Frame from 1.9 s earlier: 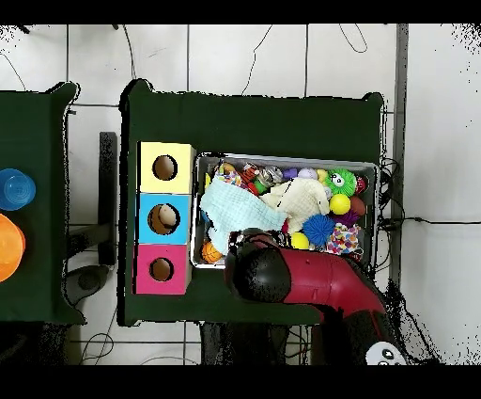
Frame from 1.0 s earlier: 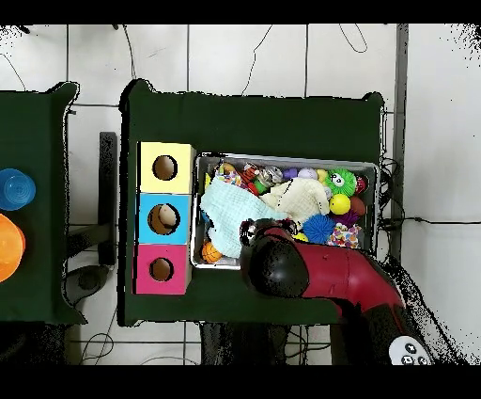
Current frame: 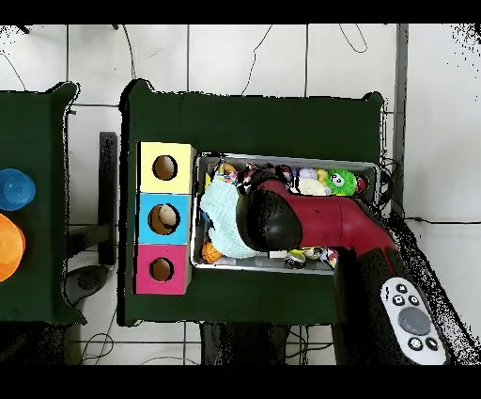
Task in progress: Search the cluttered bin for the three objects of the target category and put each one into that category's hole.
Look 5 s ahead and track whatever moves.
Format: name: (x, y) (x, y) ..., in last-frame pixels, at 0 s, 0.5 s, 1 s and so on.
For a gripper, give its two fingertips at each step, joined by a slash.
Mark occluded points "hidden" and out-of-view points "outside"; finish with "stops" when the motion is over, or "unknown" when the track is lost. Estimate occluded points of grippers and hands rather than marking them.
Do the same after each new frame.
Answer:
gripper: (257, 163)/(274, 160) (260, 147)/(277, 145) (256, 153)/(272, 150) (251, 165)/(266, 163) (255, 166)/(270, 164) (254, 168)/(269, 166) (250, 171)/(264, 169) (244, 170)/(258, 168) (243, 175)/(257, 173) (247, 178)/(260, 175) (249, 176)/(263, 174)

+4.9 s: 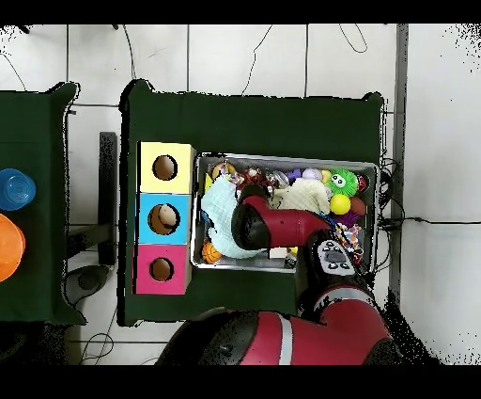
orange striped tiger toy: (253, 178) (256, 177) (256, 176) (262, 177) (267, 181) (267, 186) (261, 192) (250, 197) (239, 204) (234, 210) (231, 218)
gripper: (249, 176)/(262, 174) (261, 175)/(261, 175) (262, 174)/(262, 174) (268, 177)/(268, 177) (275, 185)/(275, 185) (278, 190)/(278, 190) (273, 196)/(273, 196) (259, 197)/(259, 197) (245, 205)/(245, 205) (243, 212)/(243, 212) (248, 219)/(248, 219)

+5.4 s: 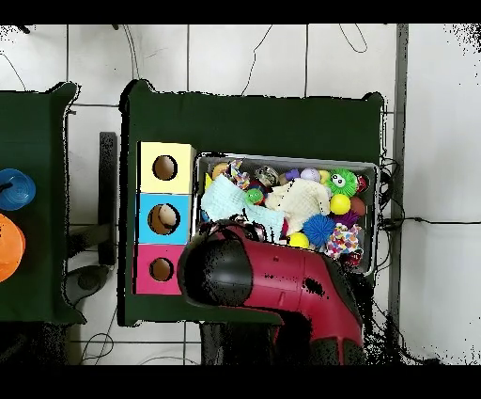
orange striped tiger toy: (228, 224) (210, 225) (198, 228) (191, 234) (187, 238) (180, 244) (173, 250) (175, 253) (177, 255) (170, 259) (165, 260)
blue plastic cup: (14, 189) (14, 189) (14, 189) (12, 186) (15, 187) (18, 191) (18, 192) (19, 192) (20, 191) (14, 190) (4, 187)
gripper: (241, 224)/(241, 224) (220, 226)/(220, 226) (204, 230)/(204, 230) (198, 230)/(198, 230) (192, 236)/(192, 236) (186, 242)/(186, 242) (177, 248)/(177, 248) (182, 251)/(182, 251) (183, 256)/(183, 256) (173, 263)/(173, 263) (169, 261)/(169, 261)

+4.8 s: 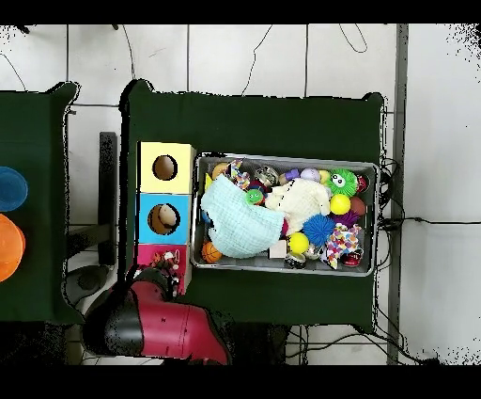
orange striped tiger toy: (165, 260) (165, 260) (166, 261) (166, 261) (162, 260) (157, 268) (154, 279) (157, 280) (165, 271) (174, 257) (171, 244)
gripper: (169, 261)/(169, 261) (169, 262)/(169, 262) (171, 262)/(171, 262) (170, 261)/(170, 261) (166, 261)/(166, 261) (157, 272)/(157, 272) (157, 286)/(157, 286) (161, 285)/(161, 285) (171, 269)/(171, 269) (180, 253)/(180, 253) (175, 242)/(175, 242)

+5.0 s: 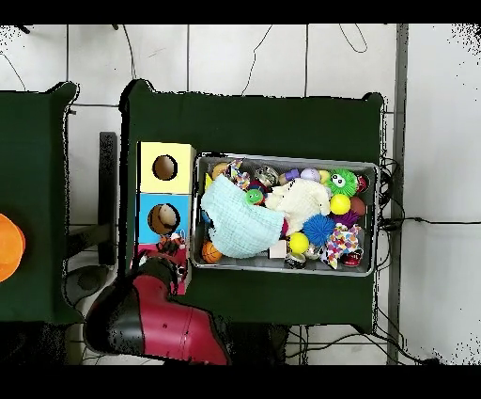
orange striped tiger toy: (171, 244) (161, 243) (159, 254) (164, 260) (172, 260) (171, 261) (169, 268) (167, 269) stops
gripper: (176, 242)/(176, 242) (165, 243)/(165, 243) (160, 253)/(160, 253) (171, 264)/(171, 264) (179, 261)/(179, 261) (180, 262)/(180, 262) (180, 272)/(180, 272) (175, 273)/(175, 273) (169, 273)/(169, 273) (169, 273)/(169, 273) (164, 271)/(169, 273)

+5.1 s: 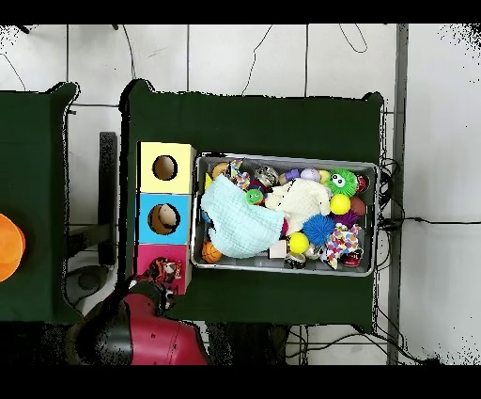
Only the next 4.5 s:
gripper: (159, 270)/(171, 274) (151, 270)/(167, 274) (149, 274)/(165, 278) (143, 286)/(160, 290) (153, 280)/(170, 285) (157, 275)/(170, 279) (163, 277)/(163, 277) (168, 275)/(168, 275) (185, 264)/(185, 264) (189, 266)/(189, 266)

